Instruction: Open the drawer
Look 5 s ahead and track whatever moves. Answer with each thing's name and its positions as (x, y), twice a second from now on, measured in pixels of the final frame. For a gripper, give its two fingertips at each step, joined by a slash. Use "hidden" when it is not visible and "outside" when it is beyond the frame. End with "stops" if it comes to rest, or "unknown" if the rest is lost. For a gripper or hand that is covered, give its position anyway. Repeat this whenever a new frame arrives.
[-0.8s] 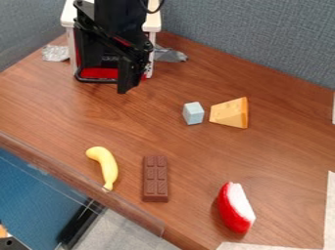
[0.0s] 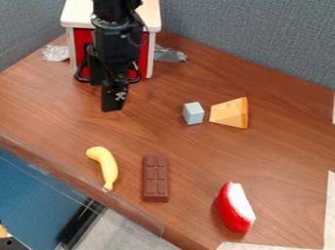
red drawer with black handle: (110, 54) (110, 54) (110, 54) (110, 54) (110, 54) (111, 57) (110, 65) (107, 75) (108, 80) (107, 83) (106, 85)
black robot gripper: (110, 110)/(96, 85) (110, 105)/(101, 81) (110, 100)/(105, 76) (110, 96)/(107, 76) (108, 93)/(107, 81) (108, 96)/(108, 87) (107, 108)/(107, 99) (103, 124)/(103, 115) (106, 134)/(106, 124) (104, 137)/(104, 127) (101, 141)/(102, 130)

